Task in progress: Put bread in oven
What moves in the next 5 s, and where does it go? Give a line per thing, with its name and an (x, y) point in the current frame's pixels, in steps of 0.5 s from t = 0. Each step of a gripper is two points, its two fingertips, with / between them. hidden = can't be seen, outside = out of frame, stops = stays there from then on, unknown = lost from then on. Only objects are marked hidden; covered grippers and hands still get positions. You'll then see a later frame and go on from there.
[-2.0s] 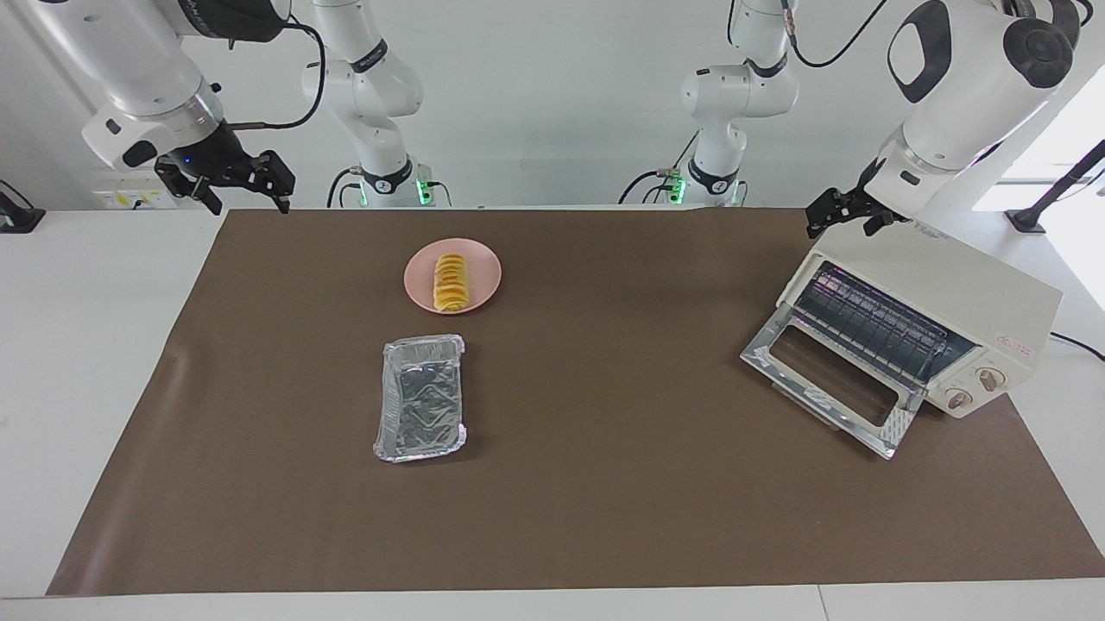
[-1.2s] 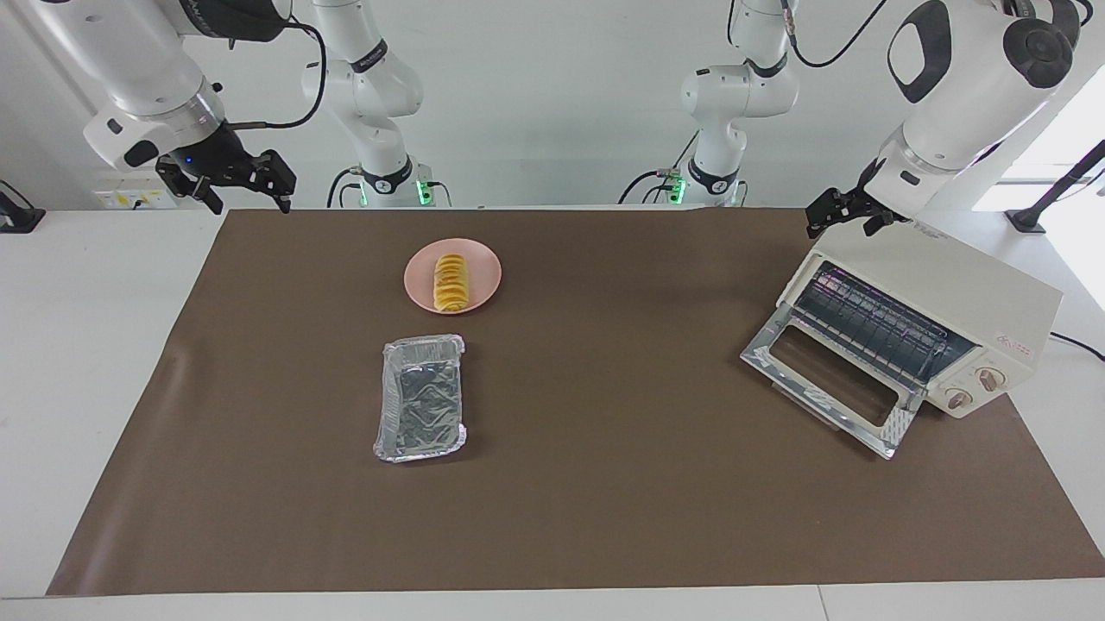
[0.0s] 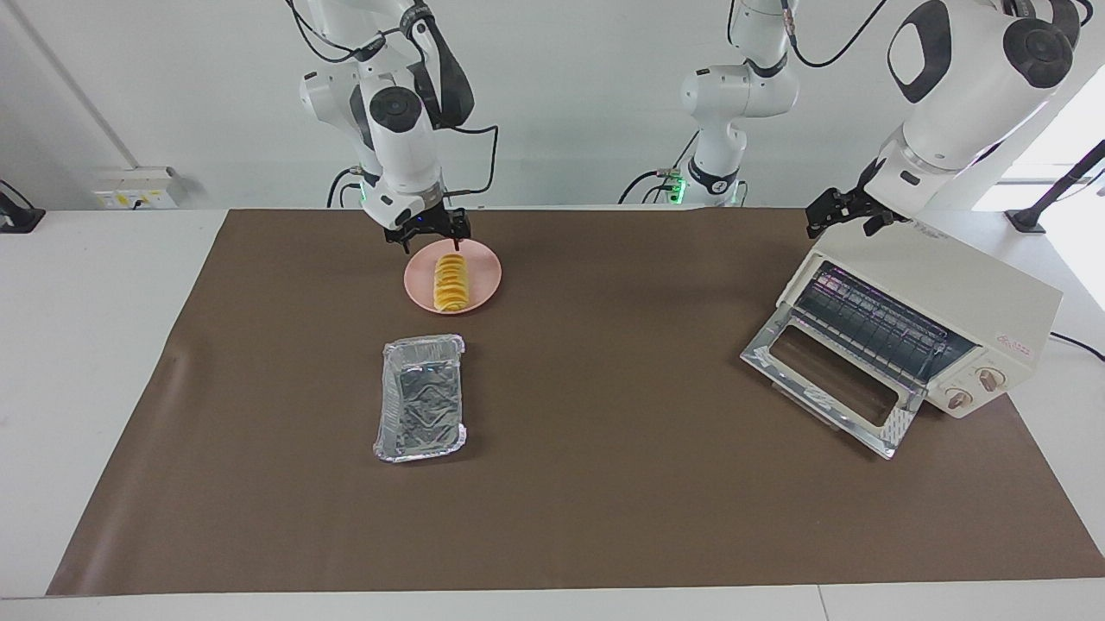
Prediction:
yellow ridged bread: (451, 283) (451, 283) (454, 285) (454, 284) (430, 290) (403, 319) (400, 362) (409, 388) (422, 395) (429, 400) (426, 409)
robot's right gripper: (410, 250)/(455, 248) (430, 282)/(472, 278) (437, 293)/(473, 290) (452, 292)/(461, 292) (440, 284)/(446, 284) (383, 327)/(390, 326) (389, 372)/(395, 371) (402, 400)/(408, 399) (420, 403)/(427, 402) (418, 405)/(441, 402) (403, 402)/(453, 394)

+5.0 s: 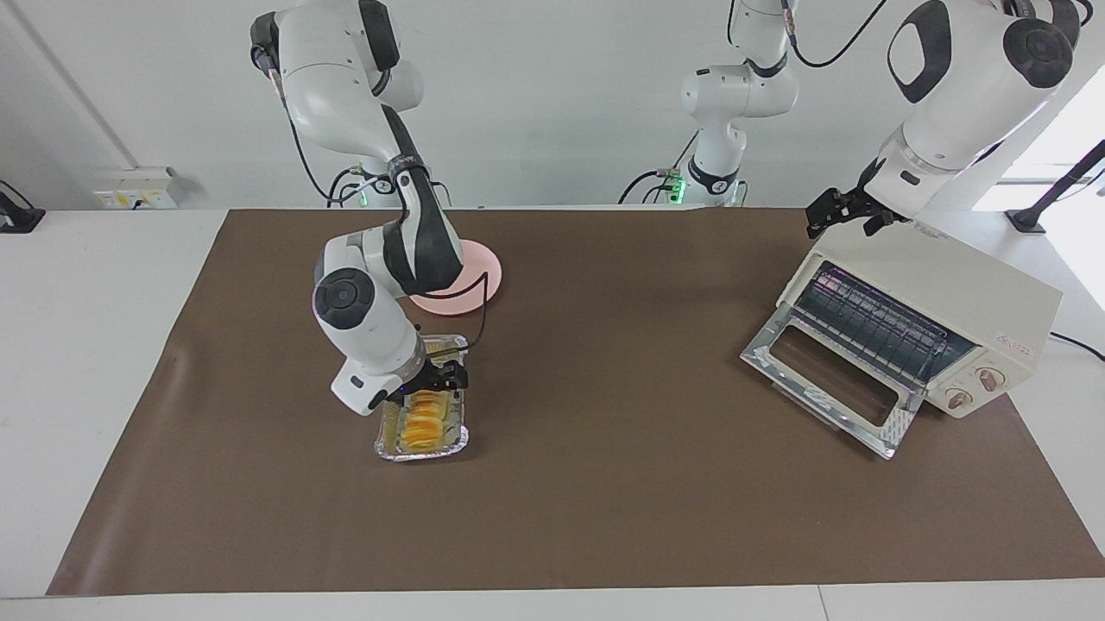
yellow ridged bread: (426, 409) (426, 409) (425, 408) (423, 407) (424, 406) (420, 395) (488, 364) (559, 357) (624, 362) (633, 361) (637, 361)
aluminium foil tray: (421, 398) (421, 398) (420, 398) (420, 397) (424, 397) (425, 386) (494, 355) (568, 349) (634, 353) stops
robot's right gripper: (404, 403)/(454, 395) (367, 384)/(421, 378) (353, 403)/(403, 399) (376, 403)/(392, 402) (389, 402)/(390, 402) (383, 387)/(384, 387) (433, 356)/(434, 356) (558, 336)/(559, 336) (595, 352)/(596, 352) (606, 355)/(607, 354) (600, 357)/(608, 356)

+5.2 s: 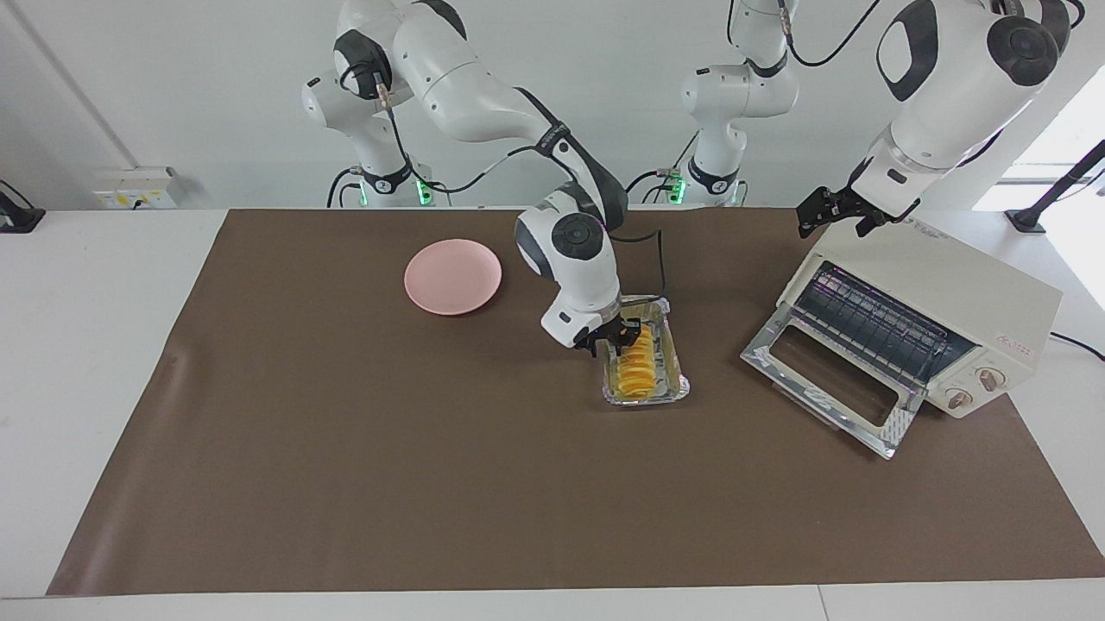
yellow ridged bread: (637, 361) (637, 361) (637, 361) (637, 361) (637, 361) (647, 357) (665, 352) (709, 350) (801, 352) (872, 347) (869, 334)
aluminium foil tray: (641, 350) (641, 350) (641, 350) (641, 350) (641, 350) (652, 347) (671, 343) (715, 343) (804, 347) (873, 342) (871, 328)
robot's left gripper: (807, 233)/(860, 232) (795, 253)/(848, 248) (694, 329)/(745, 317) (612, 345)/(661, 334) (584, 357)/(628, 347) (593, 356)/(617, 350) (616, 350)/(617, 350) (671, 349)/(672, 349) (798, 374)/(798, 374) (855, 361)/(856, 360) (848, 347)/(849, 346)
robot's right gripper: (596, 355)/(616, 354) (567, 341)/(618, 340) (404, 342)/(462, 338) (288, 325)/(351, 320) (222, 247)/(288, 241) (232, 221)/(295, 216) (220, 224)/(286, 220) stops

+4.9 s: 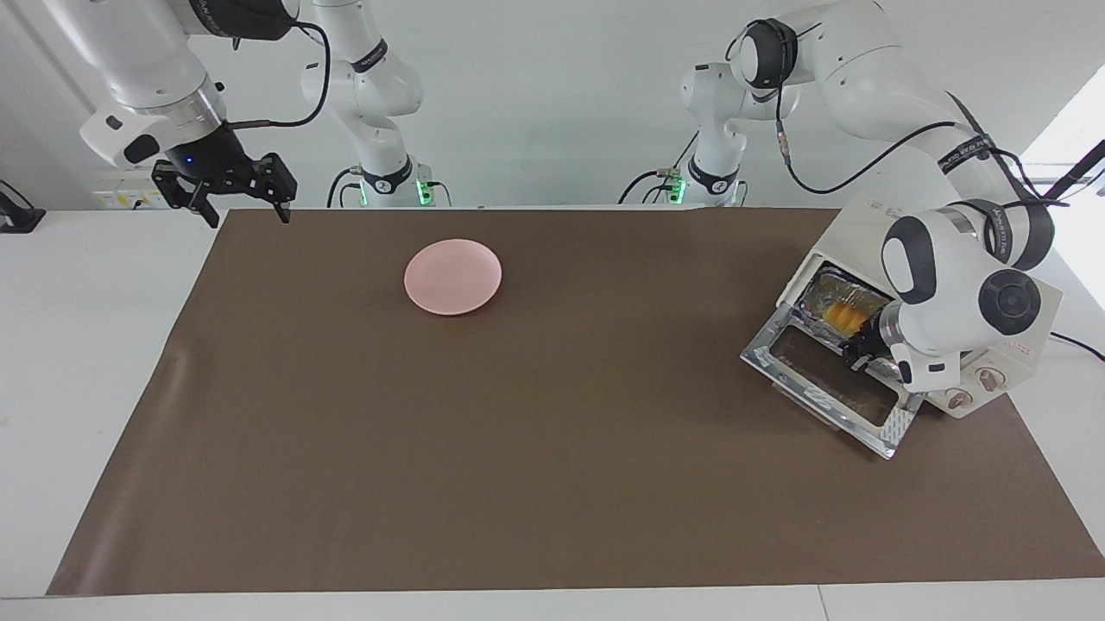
robot's left gripper: (848, 349)/(848, 348) (843, 342)/(844, 342) (840, 346)/(853, 333) (837, 369)/(873, 336) (856, 338)/(903, 314) (863, 287)/(917, 273) (842, 243)/(897, 236) (828, 232)/(883, 230) (819, 227)/(874, 227) (825, 224)/(879, 223) (828, 225)/(884, 224)

